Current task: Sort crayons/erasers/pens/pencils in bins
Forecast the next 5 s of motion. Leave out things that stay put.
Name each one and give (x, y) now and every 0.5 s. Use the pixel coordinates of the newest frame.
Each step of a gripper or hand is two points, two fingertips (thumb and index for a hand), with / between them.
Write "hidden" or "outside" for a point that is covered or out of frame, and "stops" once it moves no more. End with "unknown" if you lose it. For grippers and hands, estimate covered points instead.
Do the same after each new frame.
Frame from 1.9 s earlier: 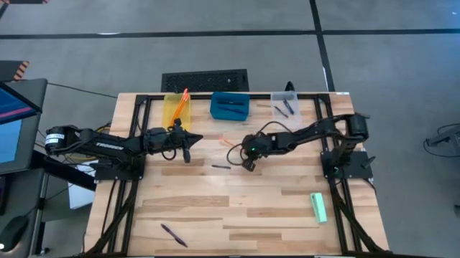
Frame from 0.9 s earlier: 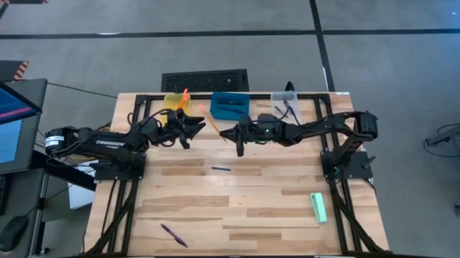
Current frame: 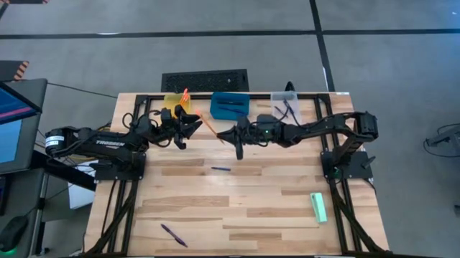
orange pencil: (210, 127) (209, 127) (209, 127) (211, 123) (201, 108) (193, 108) (185, 109) (179, 109) stops
robot's left gripper: (202, 115)/(202, 121) (204, 116)/(204, 122) (208, 120)/(208, 121) (210, 116)/(210, 116) (204, 108)/(204, 108) (183, 95)/(183, 95) (185, 99)/(185, 99) (183, 104)/(183, 104) (182, 103)/(184, 105) (190, 104)/(190, 105) (203, 142)/(203, 142)
robot's right gripper: (217, 135)/(217, 135) (217, 135)/(217, 134) (217, 135)/(217, 135) (217, 136)/(218, 129) (222, 133)/(223, 128) (223, 134)/(223, 134) (223, 135)/(223, 135) (223, 135)/(223, 135) (223, 135)/(223, 135) (226, 135)/(226, 135) (234, 147)/(234, 147)

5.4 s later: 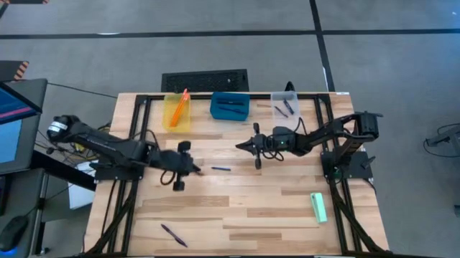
dark purple pen: (174, 236) (174, 236) (174, 236) (174, 236) (174, 236) (175, 234) (180, 228) (186, 220) (196, 197) (208, 153) (212, 129)
robot's left gripper: (200, 170)/(200, 170) (192, 195)/(192, 195) (178, 213)/(176, 216) (171, 224)/(167, 231) (169, 225)/(166, 232) (169, 226)/(166, 230) (170, 226)/(169, 227) (180, 215)/(180, 216) (198, 200)/(198, 201) (211, 155)/(211, 155) (214, 132)/(214, 132)
robot's right gripper: (236, 146)/(236, 146) (233, 146)/(233, 146) (233, 149)/(233, 148) (233, 152)/(233, 152) (233, 152)/(233, 152) (233, 153)/(233, 152) (233, 153)/(233, 153) (233, 154)/(233, 154) (240, 150)/(240, 150) (236, 145)/(236, 144) (223, 136)/(225, 128)

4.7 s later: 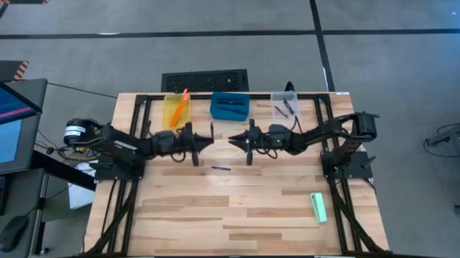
dark purple pen: (212, 133) (213, 126) (215, 126) (218, 127) (220, 128) (220, 127) (220, 118) (220, 106) hidden hidden hidden
robot's left gripper: (214, 140)/(214, 141) (214, 131)/(214, 132) (215, 131)/(215, 132) (219, 132)/(219, 133) (223, 135)/(223, 135) (222, 133)/(223, 134) (220, 131)/(222, 137) (212, 133)/(212, 133) stops
robot's right gripper: (229, 142)/(229, 139) (221, 133)/(223, 124) (217, 131)/(219, 121) (215, 129)/(217, 120) (216, 128)/(218, 119) (217, 125)/(217, 124) (218, 119)/(219, 118) (226, 104)/(227, 102) (224, 111)/(225, 109) (226, 113)/(226, 112) (227, 113)/(227, 112)

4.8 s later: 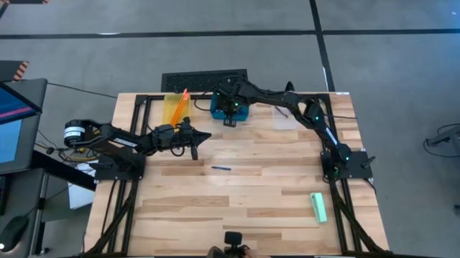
human hand: (245, 256)/(246, 249) (247, 256)/(248, 249) (257, 250)/(253, 242) (261, 247)/(256, 238) (261, 244)/(254, 235) (257, 248)/(254, 238) (277, 253)/(274, 245) (286, 254)/(283, 247) outside outside outside
robot's left gripper: (212, 134)/(212, 134) (212, 134)/(212, 134) (212, 134)/(212, 134) (212, 135)/(212, 135) (211, 135)/(211, 135) (211, 136)/(211, 136) (212, 145)/(212, 145) (212, 146)/(212, 146) (214, 151)/(214, 151) (219, 159)/(219, 160) (225, 165)/(224, 170)
robot's right gripper: (226, 113)/(227, 112) (228, 114)/(228, 112) (233, 110)/(233, 109) (233, 109)/(233, 107) (232, 111)/(232, 108) (232, 110)/(233, 103) (247, 103)/(247, 103) (257, 111)/(257, 111) (255, 110)/(255, 110) (251, 120)/(251, 120) (253, 122)/(253, 122)

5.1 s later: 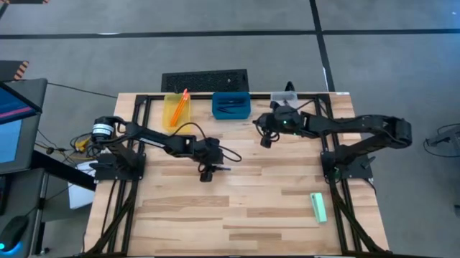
blue crayon: (221, 168) (221, 168) (221, 168) (216, 168) (206, 168) (214, 149) (214, 133) (213, 130) (214, 129) (216, 123) (220, 112)
robot's left gripper: (223, 164)/(222, 169) (221, 164)/(220, 169) (217, 168)/(217, 170) (213, 168)/(213, 168) (203, 169)/(203, 169) (213, 151)/(213, 151) (213, 136)/(213, 136) (212, 134)/(212, 134) (213, 132)/(213, 133) (214, 131)/(214, 132) (213, 126)/(214, 132)
robot's right gripper: (252, 123)/(252, 123) (251, 123)/(252, 123) (251, 124)/(251, 124) (252, 125)/(252, 125) (253, 131)/(253, 131) (247, 147)/(247, 147) (221, 143)/(222, 134) (216, 130)/(218, 121) (212, 127)/(213, 121) (213, 124)/(213, 123) (216, 114)/(217, 113)

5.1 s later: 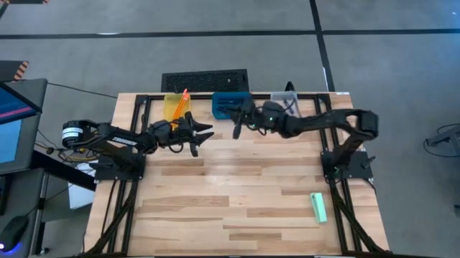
blue crayon: (221, 110) hidden (286, 108) stops
robot's left gripper: (213, 126)/(214, 132) (213, 128)/(214, 132) (213, 128)/(214, 131) (213, 128)/(214, 132) (213, 128)/(214, 132) (211, 129)/(211, 129) (197, 132)/(197, 132) (184, 134)/(184, 134) (175, 131)/(175, 131) stops
robot's right gripper: (221, 109)/(221, 107) (275, 91)/(276, 90) (281, 102)/(282, 102) (282, 105)/(284, 104) (282, 106)/(285, 104) (281, 98)/(282, 97) (263, 114)/(263, 114) (273, 130)/(273, 130) (285, 122)/(285, 122) (290, 132)/(290, 132) (289, 133)/(289, 133)

